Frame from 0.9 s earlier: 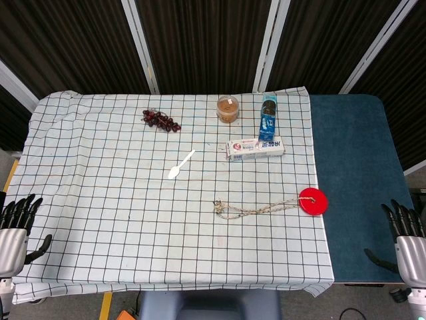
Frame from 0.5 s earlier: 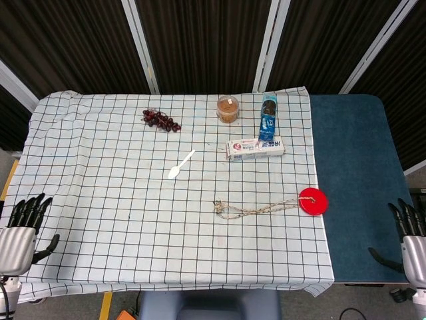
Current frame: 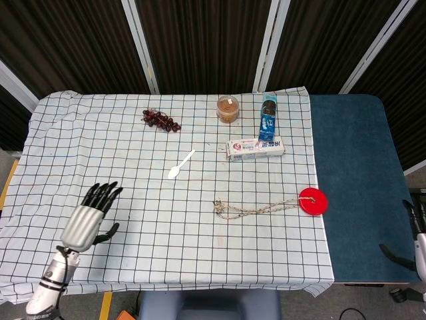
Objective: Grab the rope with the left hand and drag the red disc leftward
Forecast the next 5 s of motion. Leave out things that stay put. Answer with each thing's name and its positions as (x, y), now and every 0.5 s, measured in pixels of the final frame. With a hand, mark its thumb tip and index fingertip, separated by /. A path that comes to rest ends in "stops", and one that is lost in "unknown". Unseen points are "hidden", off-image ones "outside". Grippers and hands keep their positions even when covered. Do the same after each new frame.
red disc: (313, 201) (313, 201) (313, 201) (313, 201) (313, 201) (313, 201) (313, 201) (294, 203) (220, 207) (127, 207) (85, 207)
beige knotted rope: (257, 209) (257, 209) (257, 209) (257, 209) (257, 209) (257, 209) (257, 209) (238, 206) (162, 203) (66, 195) (42, 196)
left robot hand: (118, 223)/(122, 188) (182, 218)/(194, 184) (205, 219)/(218, 188) (220, 220)/(233, 193) (225, 217)/(235, 197) (226, 217)/(233, 203) (224, 214)/(228, 205) (200, 209)/(201, 203) (117, 204)/(118, 198) outside (24, 190)/(25, 181)
right robot hand: (380, 245)/(403, 201) (388, 246)/(417, 203) (394, 246)/(423, 204) (398, 247)/(425, 205) (396, 246)/(425, 204) (398, 246)/(425, 204) (398, 246)/(425, 204) (396, 247)/(425, 204) (387, 246)/(414, 203) (381, 246)/(406, 203) (380, 247)/(403, 204)

